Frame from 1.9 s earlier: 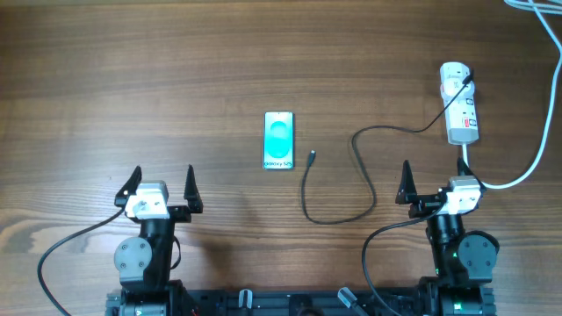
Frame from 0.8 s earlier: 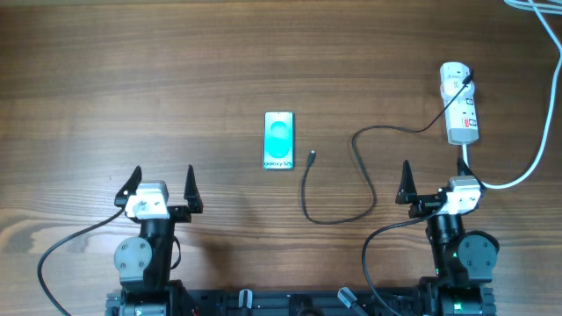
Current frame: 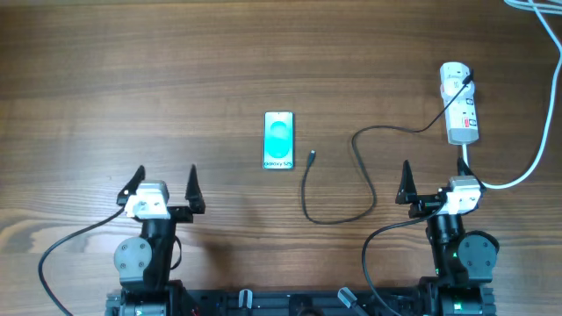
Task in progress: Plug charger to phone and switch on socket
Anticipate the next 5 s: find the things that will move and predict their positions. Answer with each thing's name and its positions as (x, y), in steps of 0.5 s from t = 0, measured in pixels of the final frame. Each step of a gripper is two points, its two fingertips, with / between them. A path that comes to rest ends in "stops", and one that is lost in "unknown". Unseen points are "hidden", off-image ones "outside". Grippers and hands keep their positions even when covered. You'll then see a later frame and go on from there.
blue-screen smartphone: (278, 140) (278, 140) (278, 140) (278, 140) (278, 140) (278, 140) (278, 140) (278, 140) (278, 141) (274, 154) (286, 165)
robot's left gripper: (143, 168)/(191, 168) (187, 159)/(230, 193) (214, 118)/(240, 121) (244, 107)/(292, 104) (259, 126)/(302, 124) (263, 122)/(303, 122) (260, 136)/(299, 136) (261, 139)/(299, 137) (263, 141)/(295, 139) (262, 152)/(289, 150) (277, 167)/(302, 156)

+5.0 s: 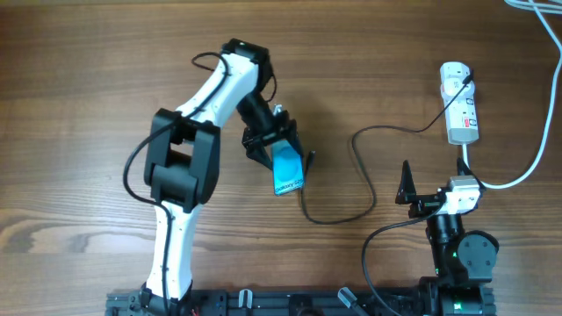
blue-screen smartphone: (286, 165) (296, 120) (292, 109) (287, 104) stops
robot's left gripper: (277, 167)/(302, 156) (292, 127)/(300, 98) (283, 109)/(285, 78) stops
robot's right gripper: (406, 162)/(456, 159) (406, 162)/(456, 159) (406, 162)/(456, 159) (406, 162)/(456, 159) (406, 162)/(456, 159) (394, 168)/(415, 156) (411, 141)/(450, 148) (366, 140)/(406, 145) (291, 146)/(334, 132) (275, 114)/(308, 108) (280, 110)/(300, 107)

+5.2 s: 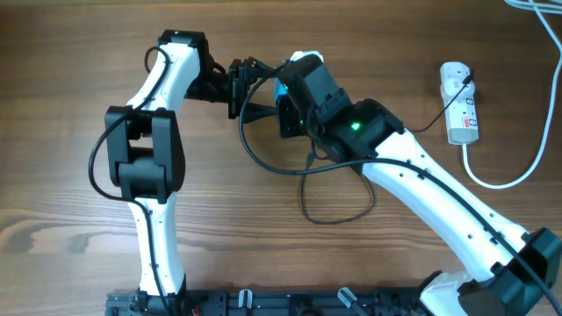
blue-screen smartphone: (284, 102) (284, 102) (284, 97) (286, 99) (289, 97) (292, 96) (292, 95) (286, 96) (283, 97) (279, 110) (180, 96)
robot's left gripper: (282, 108)/(284, 76) (282, 108)/(284, 76) (282, 113)/(284, 67) (282, 104)/(283, 75) (283, 98)/(284, 85) (283, 99)/(284, 82) (283, 100)/(284, 81) (283, 98)/(284, 84) (283, 90)/(283, 90) (274, 110)/(275, 110) (174, 86)/(175, 86)
robot's right gripper: (282, 107)/(299, 104) (286, 102)/(293, 101) (288, 101)/(289, 101) (289, 100)/(290, 101) (292, 100)/(292, 101) (295, 97)/(296, 98) (296, 96)/(296, 97) (291, 97)/(291, 98) (282, 75)/(299, 118) (344, 112)/(392, 130) (312, 133)/(349, 140)

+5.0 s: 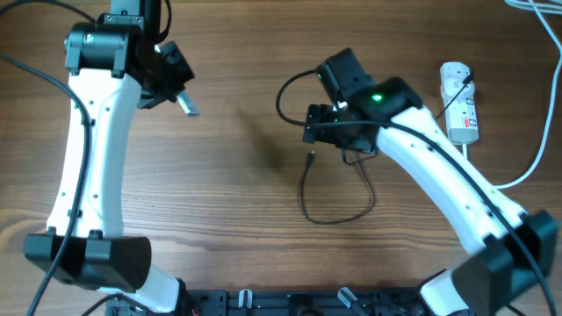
blue-screen smartphone: (180, 96) (170, 117) (170, 116) (170, 116) (170, 116) (171, 116) (171, 117) (172, 116) (175, 114) (178, 112) (236, 74)
robot's left gripper: (174, 86)/(175, 86) (162, 106)/(163, 106) (163, 106)/(163, 105) (163, 106)/(163, 105) (163, 106)/(163, 105) (163, 106)/(163, 105) (163, 107)/(163, 107) (163, 107)/(163, 107) (163, 106)/(163, 106) (164, 106)/(165, 106) (238, 69)/(238, 69)
robot's right gripper: (312, 133)/(349, 140) (305, 160)/(319, 164) (306, 161)/(316, 164) (305, 162)/(315, 165) (305, 162)/(313, 164) (306, 163)/(311, 165) (305, 168)/(310, 170) (305, 167)/(310, 169) (304, 164)/(312, 166) (307, 164)/(308, 165) (281, 166)/(282, 166)

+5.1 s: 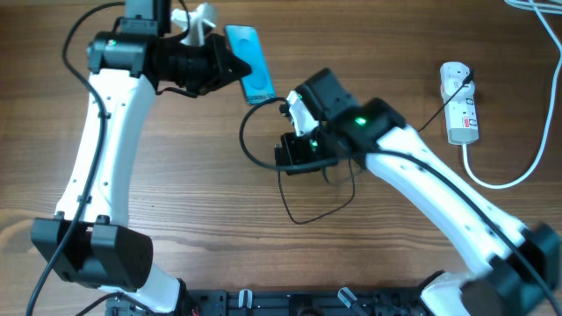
blue-screen smartphone: (250, 65) (245, 83) (188, 100) (169, 129) (163, 130) (157, 131) (151, 132) (151, 132) (200, 59) (238, 38) (263, 41)
black charging cable: (356, 167) (351, 163) (344, 156) (343, 154) (343, 154) (343, 154) (343, 155) (344, 155) (350, 155) (354, 154) (357, 153)
robot's left gripper: (249, 71)/(249, 71) (283, 81)/(283, 81) (183, 94)/(183, 93) (163, 122)/(163, 122) (143, 125)/(143, 125) (143, 125)/(143, 125) (143, 125)/(143, 125) (143, 125)/(143, 125) (201, 61)/(201, 61) (258, 48)/(258, 48) (260, 52)/(260, 52)
robot's right gripper: (280, 165)/(281, 165) (283, 167)/(284, 167) (275, 161)/(310, 161) (254, 145)/(278, 149) (256, 146)/(275, 150) (266, 150)/(273, 151) (268, 152)/(274, 153) (272, 153)/(273, 153) (269, 148)/(270, 147) (265, 156)/(266, 155) (283, 137)/(283, 137)

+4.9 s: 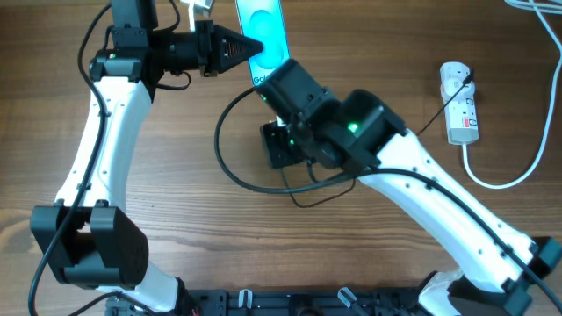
blue-screen smartphone: (263, 39) (265, 49) stops
black charging cable: (357, 154) (357, 147) (358, 144) stops
robot's left gripper: (260, 48)/(260, 48) (261, 57)/(261, 57) stops
robot's right gripper: (278, 143)/(278, 143) (275, 130)/(276, 130) (278, 123)/(278, 123) (276, 126)/(276, 125) (280, 129)/(281, 129) (279, 124)/(279, 124) stops

